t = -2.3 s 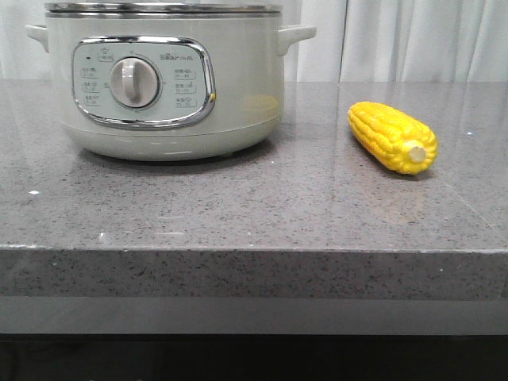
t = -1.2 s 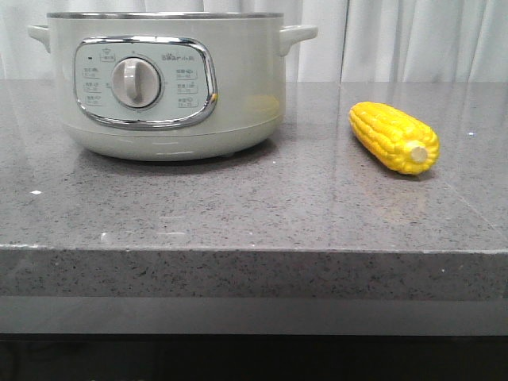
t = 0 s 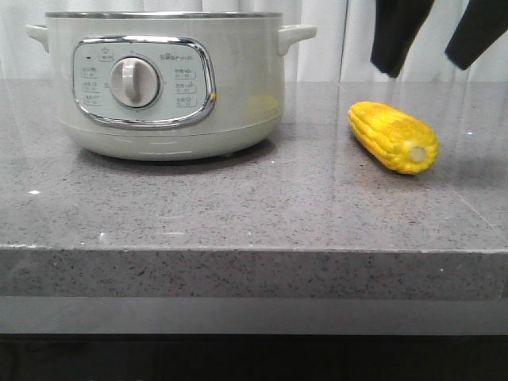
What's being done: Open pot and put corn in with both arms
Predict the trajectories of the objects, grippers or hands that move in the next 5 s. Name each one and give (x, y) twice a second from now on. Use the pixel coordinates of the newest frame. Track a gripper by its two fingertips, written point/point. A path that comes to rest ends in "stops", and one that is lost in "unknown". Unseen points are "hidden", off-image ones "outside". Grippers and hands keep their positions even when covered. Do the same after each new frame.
yellow corn cob: (391, 137) (391, 137) (393, 138) (396, 127) hidden hidden hidden (195, 6) hidden hidden hidden
robot's right gripper: (390, 53)/(446, 55) (367, 112)/(419, 110) (365, 136)/(412, 133) (374, 130)/(411, 127) outside outside outside outside (182, 11)/(218, 8) (179, 4)/(223, 1) outside

